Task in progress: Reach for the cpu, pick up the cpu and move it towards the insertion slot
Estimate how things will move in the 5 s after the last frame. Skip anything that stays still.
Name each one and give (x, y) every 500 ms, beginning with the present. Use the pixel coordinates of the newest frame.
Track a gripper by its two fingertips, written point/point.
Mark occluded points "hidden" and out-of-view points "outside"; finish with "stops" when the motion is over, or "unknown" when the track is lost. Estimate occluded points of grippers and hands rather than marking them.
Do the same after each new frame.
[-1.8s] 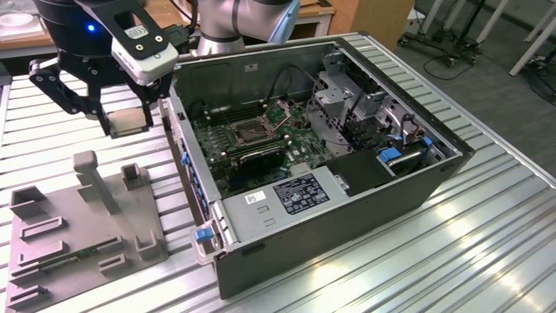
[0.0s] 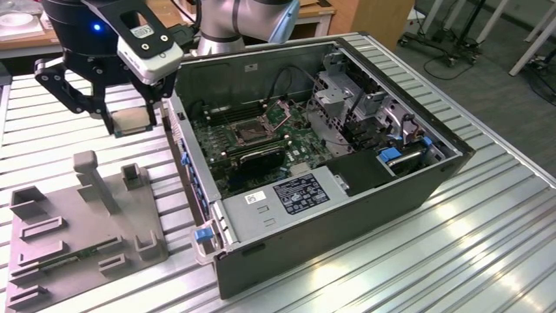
silver square CPU: (132, 121) (133, 121) (134, 120) (136, 120) (137, 120) (138, 120) (139, 119) (141, 119) (143, 119) stops
gripper: (152, 121)/(117, 129) (153, 121)/(118, 129) (154, 121)/(119, 128) (155, 121)/(120, 128) (156, 121)/(121, 128) (158, 120)/(123, 127) (159, 120)/(124, 127) (160, 120)/(126, 127) (162, 119)/(128, 126) stops

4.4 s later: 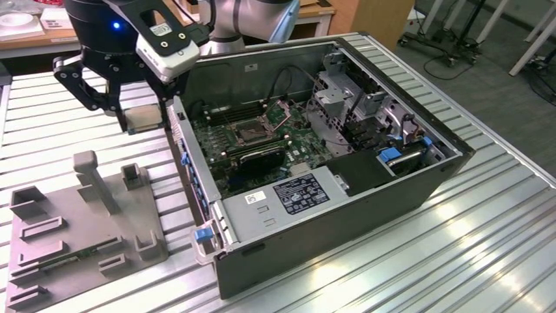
silver square CPU: (144, 118) (145, 118) (147, 117) (149, 117) (150, 117) (152, 117) (154, 116) (156, 116) (159, 115) (162, 114) (164, 114)
gripper: (164, 119)/(129, 126) (165, 119)/(131, 126) (167, 118)/(133, 125) (168, 118)/(134, 125) (169, 118)/(135, 125) (171, 117)/(137, 124) (172, 117)/(138, 124) (174, 117)/(140, 124) (178, 116)/(145, 123) stops

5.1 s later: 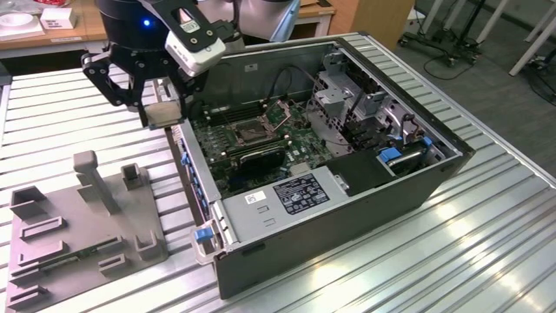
silver square CPU: (164, 114) (165, 113) (167, 113) (169, 113) (170, 112) (172, 112) (174, 112) (176, 111) (179, 111) stops
gripper: (182, 115)/(149, 122) (183, 115)/(151, 121) (184, 115)/(152, 121) (186, 114)/(153, 121) (187, 114)/(155, 121) (189, 114)/(157, 120) (191, 113)/(159, 120) (193, 113)/(161, 119) (195, 112)/(164, 119) stops

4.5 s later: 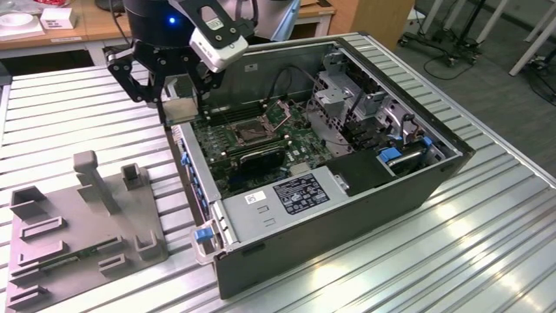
silver square CPU: (181, 110) (182, 110) (184, 110) (185, 109) (187, 109) (188, 108) (190, 108) (191, 108) (192, 108) (195, 107) (197, 107)
gripper: (198, 112)/(166, 118) (199, 111)/(168, 118) (201, 111)/(169, 117) (202, 111)/(171, 117) (204, 110)/(173, 117) (205, 110)/(174, 116) (206, 110)/(175, 116) (207, 110)/(177, 116) (209, 109)/(178, 116) (211, 109)/(181, 115) (213, 109)/(183, 115)

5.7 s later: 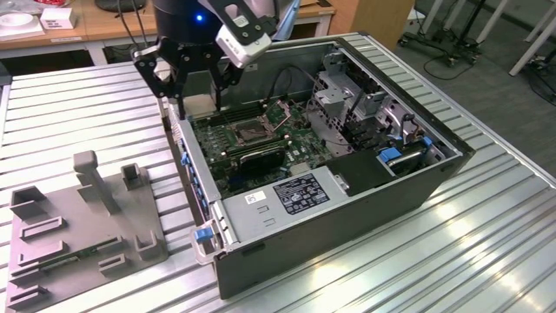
silver square CPU: (200, 106) (201, 106) (202, 106) (204, 105) (206, 105) (208, 105) (209, 104) (211, 104) (212, 103) (216, 103) (218, 102)
gripper: (215, 108)/(185, 114) (216, 108)/(186, 114) (217, 107)/(188, 114) (219, 107)/(189, 113) (220, 107)/(191, 113) (222, 106)/(192, 112) (223, 106)/(194, 112) (225, 106)/(195, 112) (226, 106)/(197, 111) (229, 105)/(201, 111) (231, 104)/(202, 110)

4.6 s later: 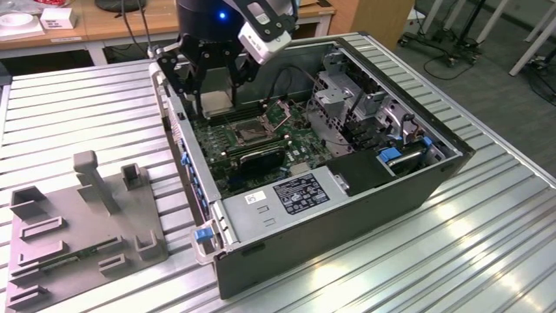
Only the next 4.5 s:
silver square CPU: (216, 103) (218, 102) (220, 102) (221, 102) (223, 101) (224, 101) (225, 100) stops
gripper: (230, 105)/(201, 110) (231, 104)/(203, 110) (233, 104)/(204, 110) (234, 104)/(206, 109) (235, 103)/(207, 109) (237, 103)/(208, 109) (238, 103)/(210, 109) stops

